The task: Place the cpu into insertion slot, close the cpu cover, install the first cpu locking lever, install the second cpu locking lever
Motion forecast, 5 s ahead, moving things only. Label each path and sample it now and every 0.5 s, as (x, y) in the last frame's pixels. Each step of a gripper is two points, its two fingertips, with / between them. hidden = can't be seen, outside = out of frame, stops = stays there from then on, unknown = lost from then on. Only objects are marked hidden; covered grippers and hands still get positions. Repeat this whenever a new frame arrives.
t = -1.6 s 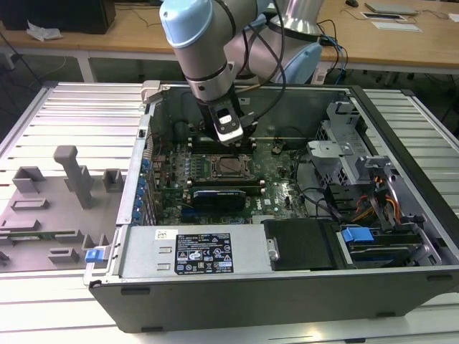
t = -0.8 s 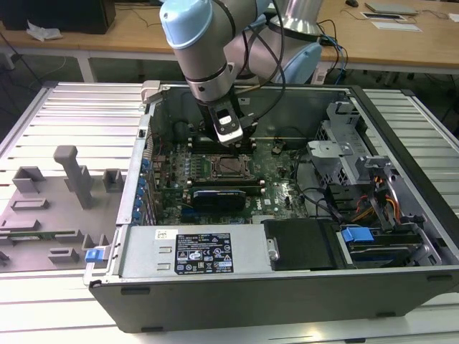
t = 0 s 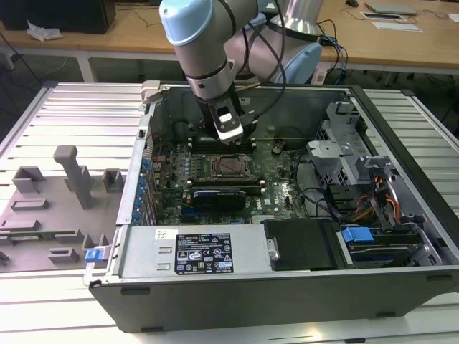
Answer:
metal cpu locking lever: (240, 166) (239, 166) (238, 166) (236, 167) (233, 168) stops
gripper: (237, 150)/(237, 150) (237, 148)/(237, 148) (238, 146)/(237, 146) (236, 147)/(236, 147) (230, 149)/(230, 149) (230, 151)/(229, 151) (229, 155)/(229, 155) (229, 157)/(229, 157) (229, 161)/(229, 161) stops

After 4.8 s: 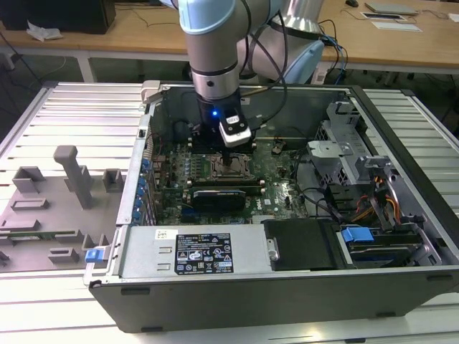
gripper: (229, 163)/(228, 163) (229, 163)/(229, 163) (232, 164)/(232, 164) (234, 163)/(234, 163) (234, 159)/(234, 159) (234, 159)/(234, 159) (232, 159)/(231, 159) (232, 159)/(231, 159) (231, 158)/(231, 158) (232, 154)/(231, 154) (232, 153)/(232, 153)

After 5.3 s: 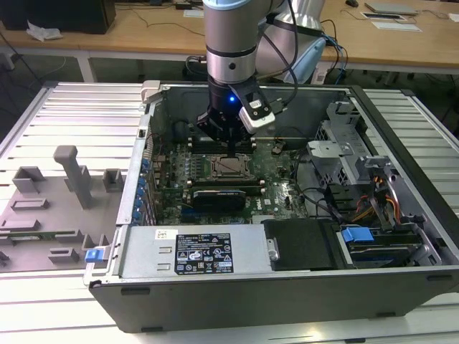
gripper: (232, 154)/(232, 154) (232, 154)/(232, 154) (232, 154)/(232, 154) (232, 154)/(232, 154) (232, 155)/(232, 155) (232, 161)/(232, 161) (231, 167)/(231, 167) (228, 171)/(227, 171) (228, 172)/(227, 172) (226, 173)/(225, 173) (223, 174)/(223, 174)

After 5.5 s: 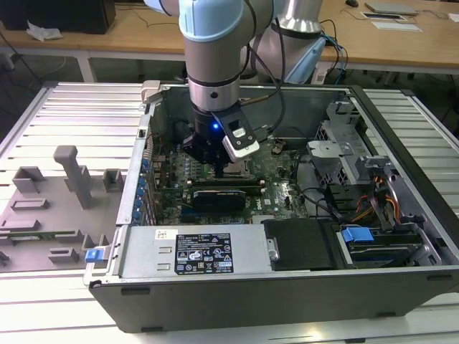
gripper: (220, 174)/(220, 174) (218, 174)/(218, 174) (217, 176)/(216, 176) (216, 176)/(215, 176) (212, 176)/(212, 176) (211, 175)/(211, 175) (211, 175)/(211, 175) (210, 176)/(210, 176) (210, 174)/(210, 174) (210, 170)/(210, 170) (211, 170)/(211, 170)

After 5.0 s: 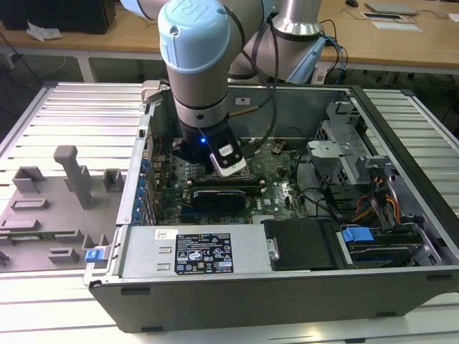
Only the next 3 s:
gripper: (211, 170)/(211, 170) (222, 171)/(222, 171) (228, 171)/(228, 171) (230, 167)/(230, 167) (231, 163)/(231, 163) (231, 160)/(231, 160) (231, 158)/(231, 158)

